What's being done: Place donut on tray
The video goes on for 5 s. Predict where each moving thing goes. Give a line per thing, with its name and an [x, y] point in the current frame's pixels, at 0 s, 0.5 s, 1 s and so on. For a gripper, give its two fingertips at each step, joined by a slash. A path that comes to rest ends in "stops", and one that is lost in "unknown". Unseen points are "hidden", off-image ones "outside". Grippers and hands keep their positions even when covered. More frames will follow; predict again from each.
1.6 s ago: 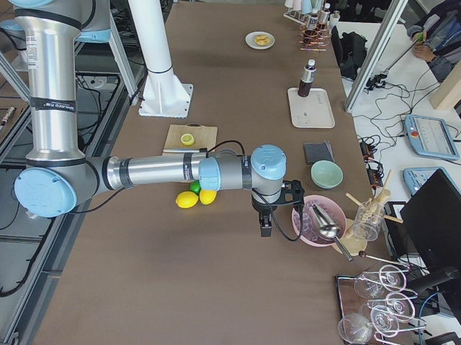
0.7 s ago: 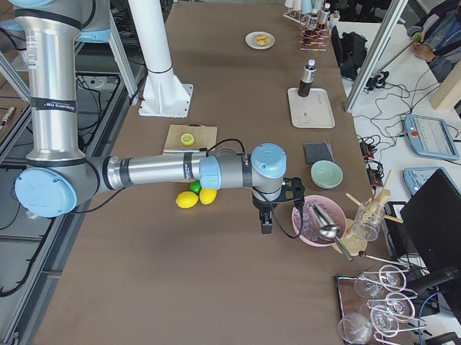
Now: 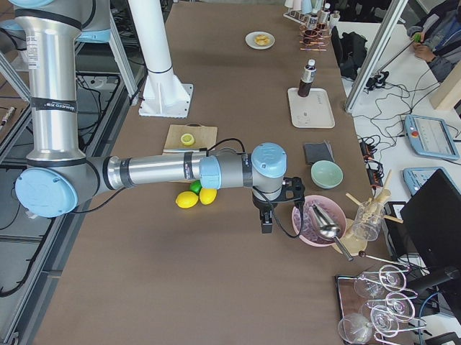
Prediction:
robot's left gripper: outside outside outside outside [252, 1]/[250, 7] [257, 15]/[255, 21] [260, 24]/[258, 30] [260, 29]/[258, 34] [260, 32]/[258, 36] [259, 35]/[259, 35] [262, 36]/[262, 36]
robot's right gripper: [263, 205]/[265, 229] [263, 204]/[265, 229] [261, 206]/[262, 231] [259, 203]/[262, 227] [260, 191]/[263, 214] [258, 184]/[263, 206] [256, 181]/[262, 202] [254, 184]/[260, 205] [253, 183]/[259, 204] [253, 183]/[258, 204] [258, 176]/[263, 197]

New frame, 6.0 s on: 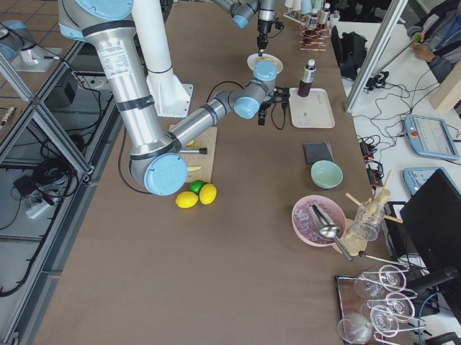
white plate: [265, 63] [263, 72] [260, 77] [256, 80] [252, 83] [253, 81] [253, 78] [255, 80] [263, 90] [281, 101] [297, 104]
golden donut: [267, 63] [264, 72] [262, 77] [258, 80] [255, 83] [256, 81] [257, 79] [260, 81] [268, 91] [285, 101] [301, 105]
robot's left gripper: [260, 57]/[260, 57] [256, 66]/[256, 67] [252, 71]/[252, 71] [249, 73]/[249, 73] [243, 72]/[244, 72] [242, 72]/[242, 72] [242, 71]/[242, 72] [244, 69]/[247, 71] [248, 62]/[254, 65] [249, 59]/[255, 62] [247, 57]/[253, 60]
robot's right gripper: [264, 109]/[263, 126] [254, 90]/[253, 106] [245, 87]/[246, 101] [245, 86]/[245, 99] [250, 86]/[249, 98] [250, 90]/[250, 92] [250, 88]/[250, 89] [252, 87]/[252, 88] [257, 100]/[256, 101] [277, 109]/[276, 110] [299, 111]/[298, 111]

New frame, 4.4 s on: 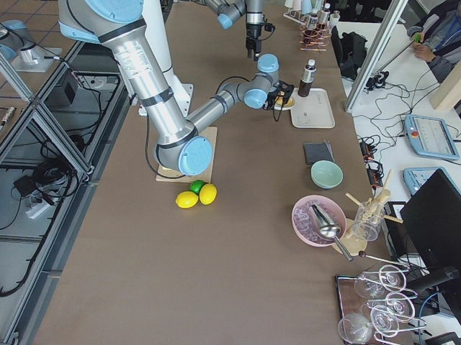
white plate: [278, 100] [294, 104] [310, 108] [316, 109] stops
golden donut: [282, 101] [299, 105] [315, 109] [320, 111] stops
robot's left gripper: [249, 59]/[255, 62] [247, 57]/[253, 60] [247, 57]/[252, 60] [247, 57]/[252, 60] [248, 56]/[254, 59] [256, 43]/[260, 47] [266, 14]/[265, 21] outside/[259, 6] outside stops
robot's right gripper: [272, 108]/[272, 109] [296, 110]/[296, 111] [304, 115]/[303, 116] [305, 114]/[302, 116] [307, 97]/[297, 109] [306, 116]/[300, 130] [288, 146]/[288, 163] [272, 174]/[277, 194] [269, 189]/[277, 211] [265, 198]/[272, 221] [264, 198]/[271, 221]

